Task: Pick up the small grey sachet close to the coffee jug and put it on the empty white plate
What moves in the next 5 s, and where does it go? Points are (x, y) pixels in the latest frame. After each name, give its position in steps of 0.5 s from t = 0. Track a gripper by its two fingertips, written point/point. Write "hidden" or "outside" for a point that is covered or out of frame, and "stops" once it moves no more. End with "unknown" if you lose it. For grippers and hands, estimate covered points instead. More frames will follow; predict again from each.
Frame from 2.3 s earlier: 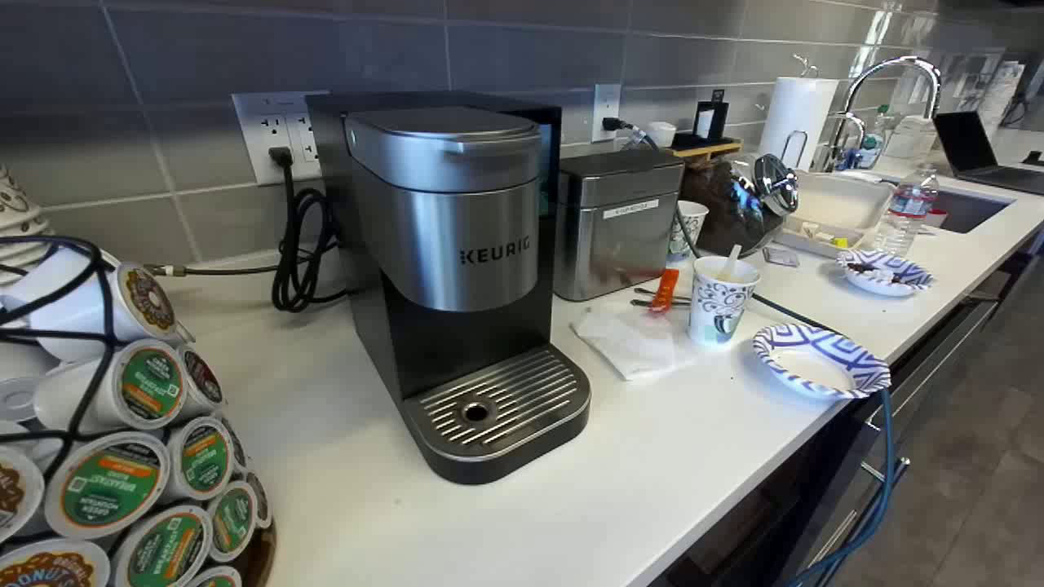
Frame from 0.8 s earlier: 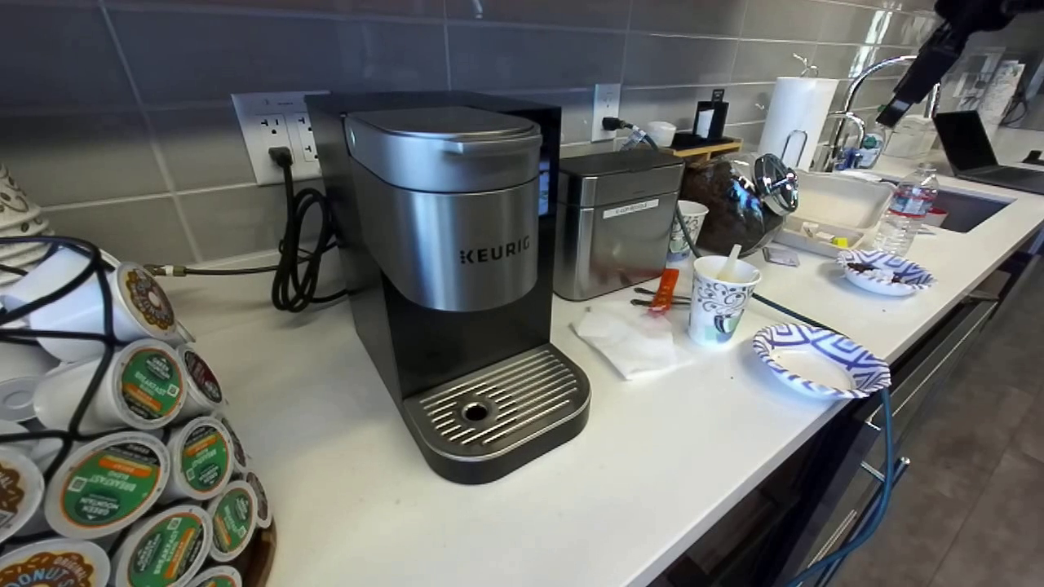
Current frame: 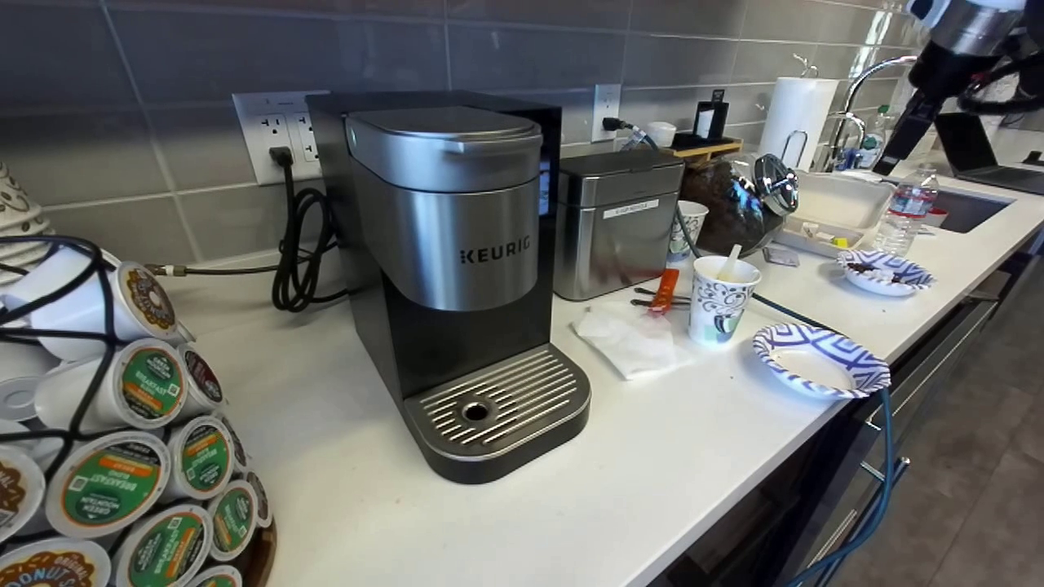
gripper: (896, 141)/(880, 173) (843, 211)/(833, 239) (825, 218)/(826, 242) (817, 221)/(822, 243) (801, 237)/(801, 255) (796, 246)/(791, 263) (793, 254)/(789, 264) (793, 263)/(793, 263) (801, 267)/(801, 267) (839, 271)/(839, 271) (807, 249)/(814, 263)

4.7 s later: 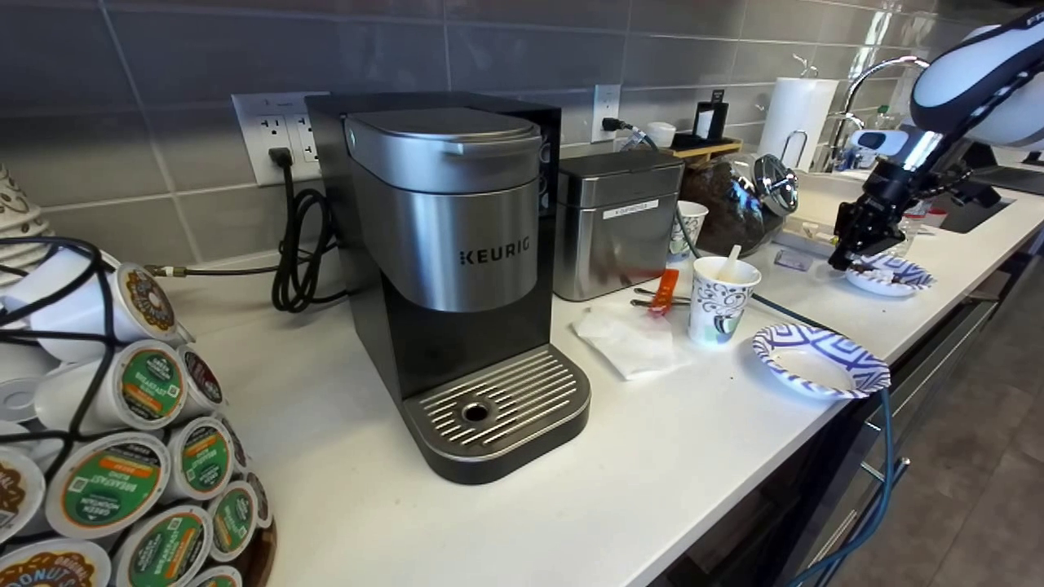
small grey sachet: (794, 259) (794, 259) (794, 259) (794, 259) (795, 259) (799, 258) (804, 261) (807, 276) (821, 278) (826, 270) (814, 266)
gripper: (833, 265)/(837, 269) (802, 243)/(806, 261) (804, 236)/(798, 256) (791, 240)/(782, 260) (785, 250)/(775, 265) (779, 255)/(777, 258) (784, 255)/(784, 256) (788, 270)/(788, 271) (806, 285)/(807, 286) (823, 280)/(823, 281) (804, 264)/(804, 265)

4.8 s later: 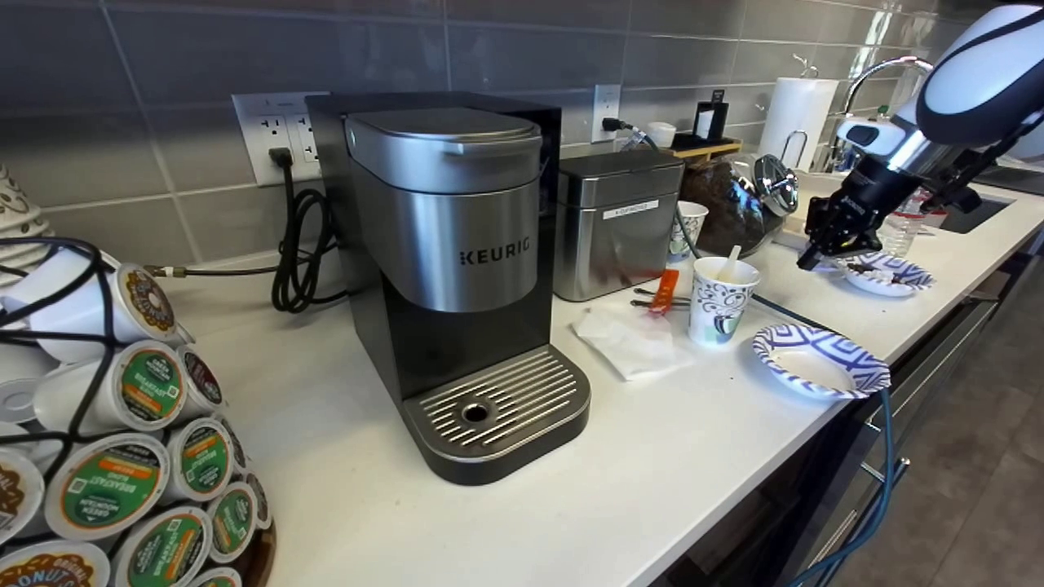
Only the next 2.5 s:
small grey sachet: (814, 263) (814, 272) (823, 300) (832, 330) (832, 348) (827, 352)
gripper: (802, 267)/(803, 268) (816, 279)/(817, 280) (862, 324)/(864, 325) (866, 353)/(867, 353) (826, 346)/(832, 349) (797, 297)/(840, 322)

